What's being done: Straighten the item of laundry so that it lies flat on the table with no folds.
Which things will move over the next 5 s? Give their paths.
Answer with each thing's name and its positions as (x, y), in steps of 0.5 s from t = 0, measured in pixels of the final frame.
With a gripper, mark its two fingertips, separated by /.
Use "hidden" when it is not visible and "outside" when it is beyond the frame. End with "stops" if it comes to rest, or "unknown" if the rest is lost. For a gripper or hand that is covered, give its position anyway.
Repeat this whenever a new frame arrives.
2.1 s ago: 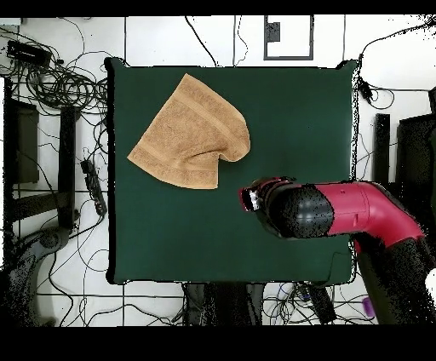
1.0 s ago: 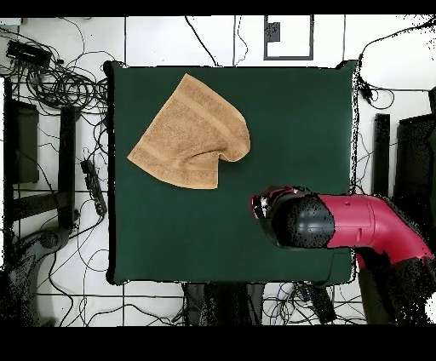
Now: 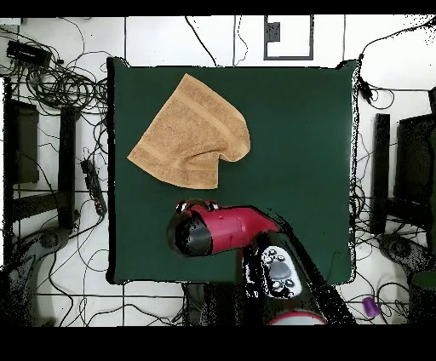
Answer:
gripper: (203, 200)/(203, 200) (199, 217)/(199, 217) (205, 221)/(205, 221) (205, 210)/(205, 210) (213, 187)/(213, 187) (221, 169)/(221, 169) (211, 161)/(211, 161) (205, 160)/(205, 160) (192, 164)/(192, 164) (188, 163)/(188, 163) (198, 157)/(198, 157)

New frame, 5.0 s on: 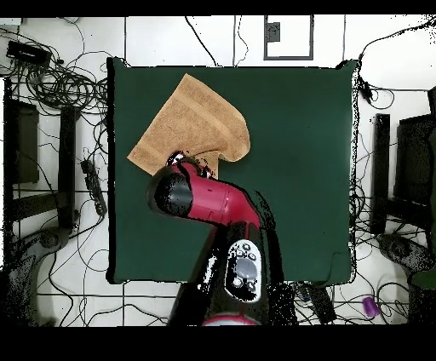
gripper: (199, 157)/(199, 157) (213, 155)/(213, 155) (217, 156)/(217, 156) (219, 171)/(219, 171) (217, 178)/(217, 178) (207, 177)/(212, 181) (198, 177)/(209, 185) (190, 180)/(201, 188) (193, 172)/(203, 179) (191, 155)/(202, 163) (179, 150)/(189, 159)

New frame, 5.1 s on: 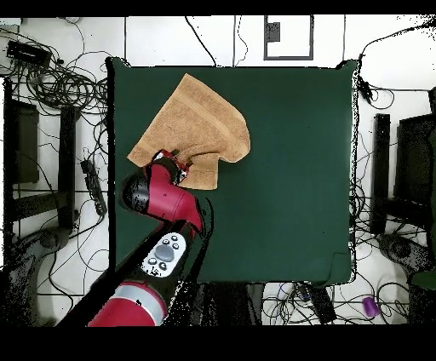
tan towel: (191, 135) (192, 135) (193, 135) (192, 133) (188, 128) (180, 126) (165, 128) stops
gripper: (181, 149)/(191, 158) (175, 163)/(184, 172) (183, 155)/(192, 165) (179, 140)/(185, 151) (176, 130)/(179, 142) (168, 124)/(167, 137) (140, 131)/(136, 143) (167, 149)/(158, 158) (200, 167)/(192, 179) (209, 169)/(205, 183) (189, 159)/(191, 173)

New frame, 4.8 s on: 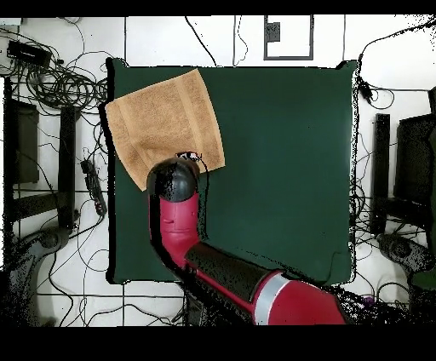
gripper: (196, 160)/(196, 174) (185, 168)/(188, 181) (189, 179)/(193, 191) (189, 179)/(193, 191) (198, 175)/(198, 188) (205, 162)/(204, 175) (205, 144)/(204, 158) (206, 134)/(205, 148) (211, 146)/(209, 158) (212, 150)/(209, 162) (213, 181)/(209, 194)

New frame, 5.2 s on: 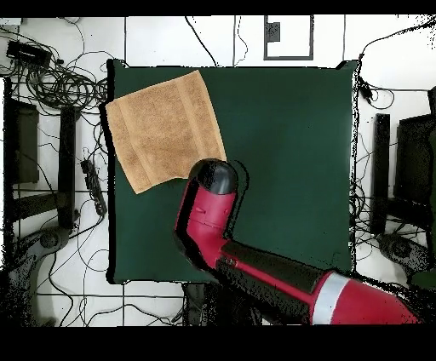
gripper: (224, 186)/(221, 199) (210, 158)/(215, 170) (203, 177)/(208, 188) (205, 176)/(209, 188) (208, 177)/(211, 189) (221, 172)/(221, 185) (221, 155)/(221, 169) (210, 131)/(209, 145) (215, 125)/(213, 138) stops

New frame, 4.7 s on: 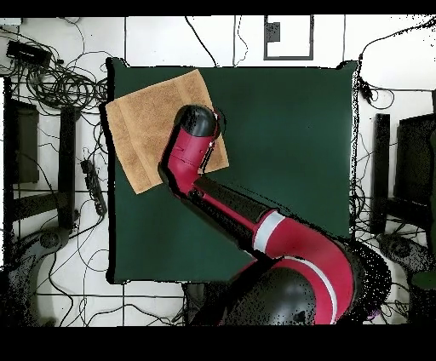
gripper: (217, 127)/(214, 139) (218, 133)/(215, 146) (231, 169)/(230, 182) (236, 185)/(236, 198) (224, 179)/(224, 192) (219, 163)/(219, 176) (214, 139)/(213, 152) (209, 129)/(207, 142) (209, 131)/(208, 144) (210, 132)/(209, 145) (216, 141)/(215, 153)

